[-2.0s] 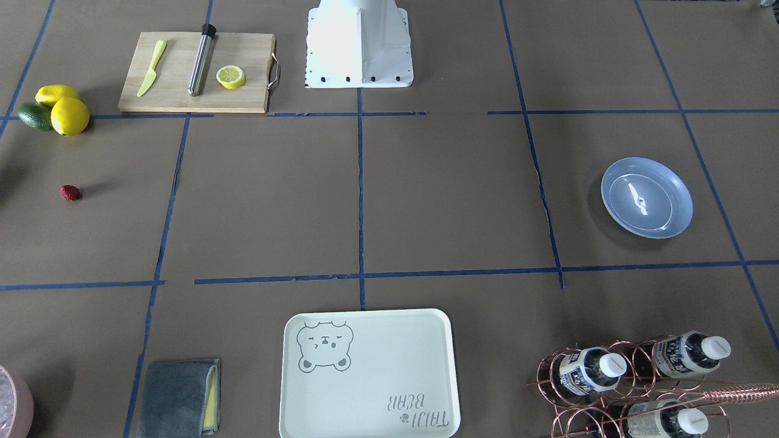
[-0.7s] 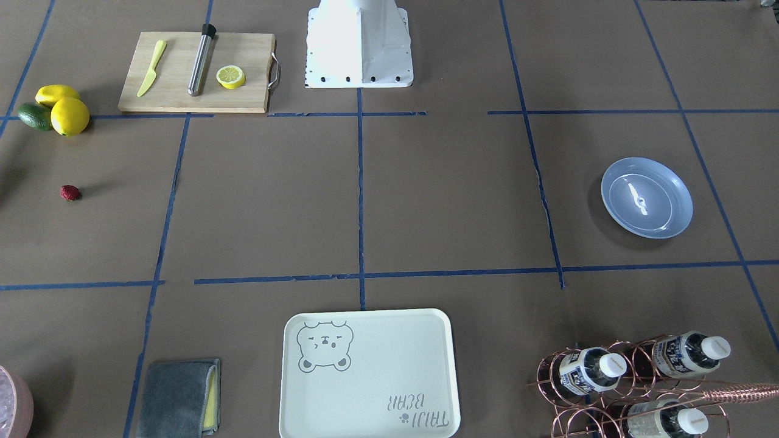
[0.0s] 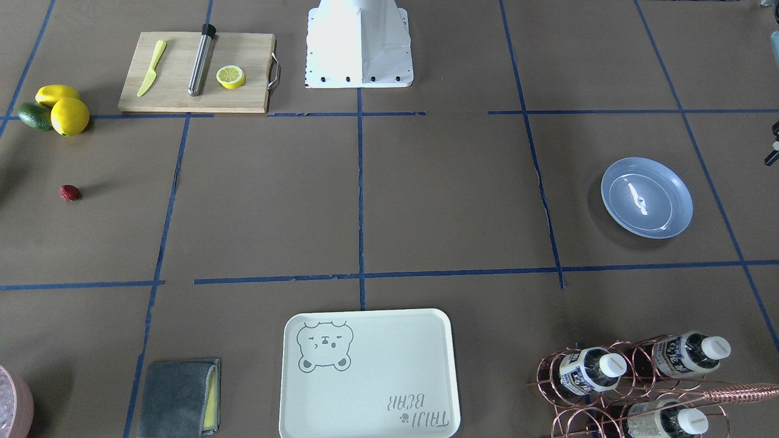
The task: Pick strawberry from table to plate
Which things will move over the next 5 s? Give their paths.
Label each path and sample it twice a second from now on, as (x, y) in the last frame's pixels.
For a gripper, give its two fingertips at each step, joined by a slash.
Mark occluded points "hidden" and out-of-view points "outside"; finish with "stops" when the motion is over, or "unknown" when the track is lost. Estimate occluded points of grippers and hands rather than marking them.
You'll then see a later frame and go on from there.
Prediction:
blue plate: (646, 197) (646, 197) (646, 197) (638, 195) (590, 183) (507, 176) (386, 176) (359, 179) stops
robot's left gripper: (778, 196)/(731, 169) (730, 206)/(696, 193) (706, 211)/(677, 202) (684, 207)/(680, 206) (646, 197)/(644, 196) (546, 196)/(544, 194) (412, 193)/(410, 192) (403, 196)/(401, 195) (420, 201)/(400, 191) (522, 207)/(478, 187) (750, 213)/(692, 200)

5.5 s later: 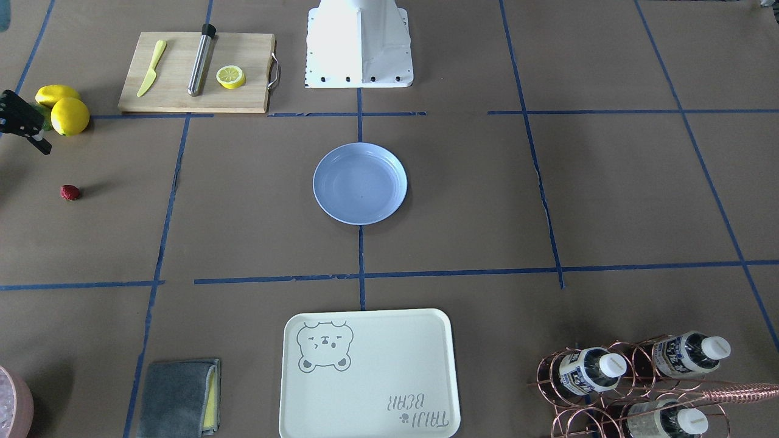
red strawberry: (71, 192) (71, 192) (71, 192) (73, 192) (76, 192) (121, 196) (199, 194) (273, 190) (348, 186) (362, 185) (360, 184)
robot's right gripper: (45, 152)/outside (98, 173)/(52, 183) (89, 194)/(44, 203) (83, 193)/(49, 199) (91, 192)/(76, 196) (145, 198)/(129, 203) (276, 181)/(259, 183) (353, 189)/(337, 189) (371, 188)/(356, 188) (369, 187)/(353, 186) (369, 190)/(329, 189)

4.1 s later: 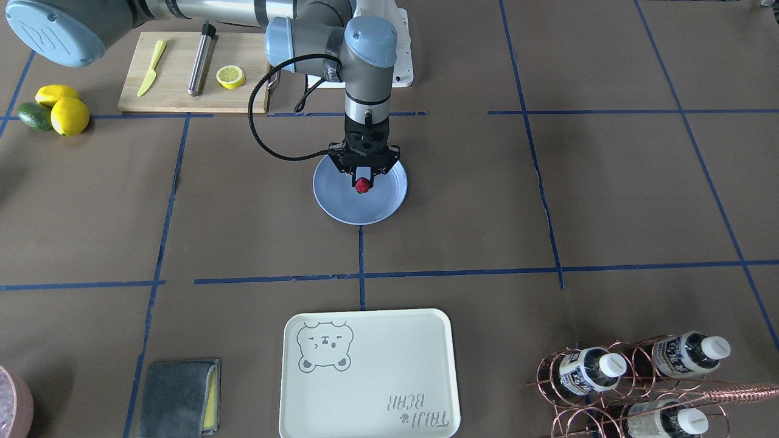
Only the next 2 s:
robot's right gripper: (370, 188)/(356, 187) (371, 187)/(352, 185) (355, 193)/(310, 194) (198, 213)/(143, 224) (14, 195)/outside

